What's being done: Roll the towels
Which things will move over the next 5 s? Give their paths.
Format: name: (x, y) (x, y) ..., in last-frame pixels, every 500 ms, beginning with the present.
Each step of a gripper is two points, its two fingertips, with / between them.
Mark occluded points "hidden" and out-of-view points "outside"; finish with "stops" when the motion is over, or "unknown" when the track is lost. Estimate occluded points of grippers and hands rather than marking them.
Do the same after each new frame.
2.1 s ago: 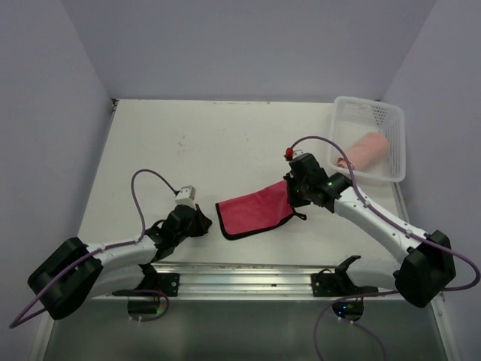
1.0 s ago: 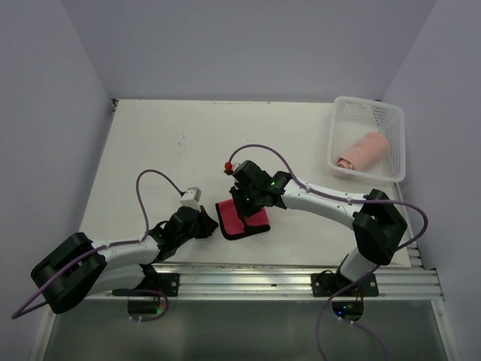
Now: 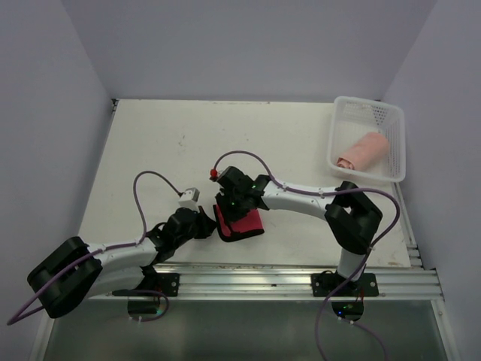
robot's left gripper: (217, 223)/(217, 223) (216, 224)/(216, 224) (216, 223)/(216, 223) (213, 223)/(213, 223) (212, 225)/(212, 225) (212, 227)/(212, 227) (214, 226)/(214, 226) (209, 208)/(209, 208) (224, 203)/(224, 203) (219, 211)/(219, 211) (218, 212)/(218, 212)
robot's right gripper: (226, 223)/(226, 223) (223, 226)/(223, 226) (214, 224)/(219, 222) (229, 207)/(229, 207) (238, 217)/(238, 217) (230, 231)/(230, 231) (226, 234)/(227, 233) (239, 206)/(242, 206) (246, 199)/(247, 199) (247, 203)/(248, 203) (246, 196)/(249, 196)

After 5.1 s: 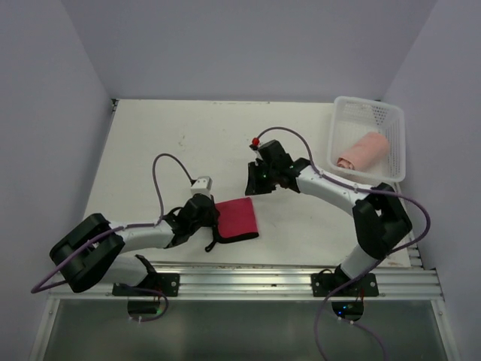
robot's left gripper: (218, 212)/(218, 212) (218, 212)/(218, 212) (216, 213)/(216, 213) (218, 200)/(222, 200) (230, 189)/(236, 190) (237, 191)/(243, 192) (243, 194)/(249, 195) (246, 206)/(252, 207) (243, 198)/(250, 200) (242, 200)/(247, 201) (246, 199)/(246, 199)
robot's right gripper: (246, 194)/(249, 193) (254, 231)/(256, 231) (254, 232)/(256, 231) (254, 219)/(261, 218) (255, 229)/(264, 230) (253, 230)/(257, 231) (254, 231)/(254, 231) (251, 230)/(251, 230) (251, 230)/(251, 230) (252, 231)/(252, 231) (258, 229)/(258, 229)

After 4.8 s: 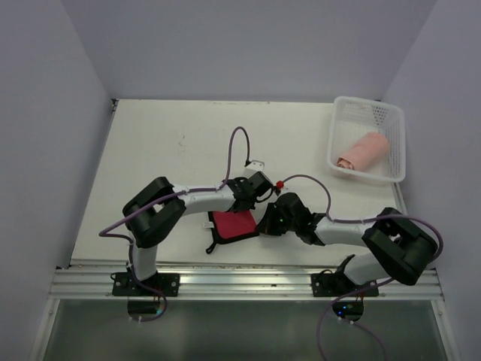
red towel with black trim: (233, 221) (238, 218) (244, 213) (249, 208) (247, 206) (243, 207) (239, 208) (235, 207) stops
robot's left gripper: (244, 200)/(244, 200) (250, 196)/(250, 196) (255, 184)/(255, 184) (263, 182)/(263, 182) (260, 180)/(260, 180) (253, 185)/(253, 185) (249, 189)/(249, 189) (240, 182)/(240, 182) stops
robot's right gripper: (256, 229)/(256, 229) (259, 227)/(259, 227) (267, 216)/(267, 216) (274, 214)/(274, 214) (269, 212)/(269, 212) (264, 217)/(264, 217) (259, 221)/(259, 221) (265, 218)/(272, 214) (261, 212)/(271, 211) (252, 214)/(261, 214) (251, 215)/(256, 215)

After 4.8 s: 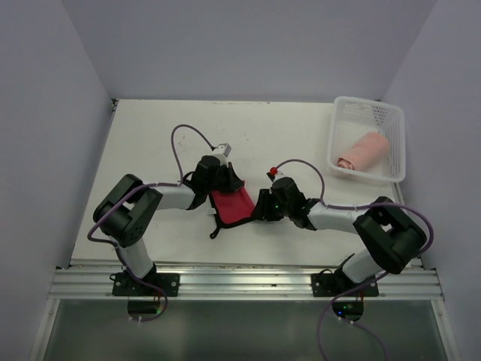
robot's left gripper: (242, 183)/(242, 183) (242, 183)/(242, 183) (241, 176)/(246, 176) (238, 172)/(253, 173) (242, 183)/(255, 185) (237, 181)/(249, 183) (239, 176)/(252, 178) (239, 186)/(251, 187) (239, 185)/(250, 186) (243, 180)/(254, 181) (244, 181)/(254, 182)

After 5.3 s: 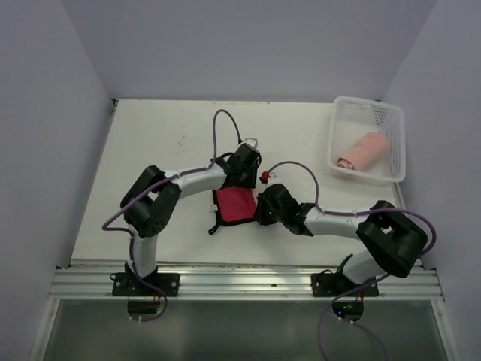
robot's left gripper: (246, 183)/(254, 183) (245, 184)/(253, 185) (248, 184)/(249, 184) (247, 183)/(247, 183) (248, 178)/(248, 178) (247, 182)/(247, 182) (244, 185)/(244, 185) (243, 186)/(244, 185) (231, 170)/(238, 170) (241, 183)/(246, 183) (244, 200)/(248, 200)

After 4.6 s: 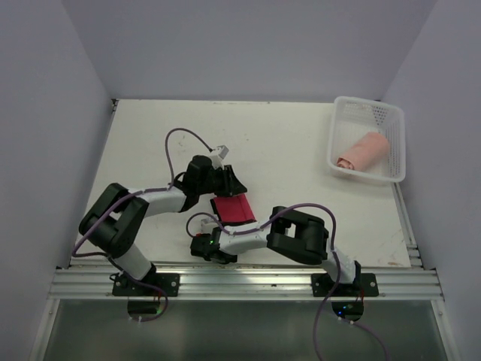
red towel with black trim: (233, 208) (233, 208) (233, 208) (231, 211) (231, 214) (231, 214) (231, 214) (230, 214) (229, 215) (231, 217) (232, 219)
robot's left gripper: (241, 189)/(246, 189) (243, 200)/(248, 200) (242, 200)/(245, 200) (240, 200)/(242, 200) (238, 201)/(240, 201) stops
robot's right gripper: (251, 222)/(251, 222) (251, 222)/(251, 222) (252, 225)/(253, 218) (252, 234)/(259, 223) (254, 214)/(264, 213) (250, 214)/(258, 216) (250, 219)/(258, 221) (249, 219)/(254, 221) (248, 224)/(249, 224) (253, 221)/(254, 221) (253, 224)/(254, 224)

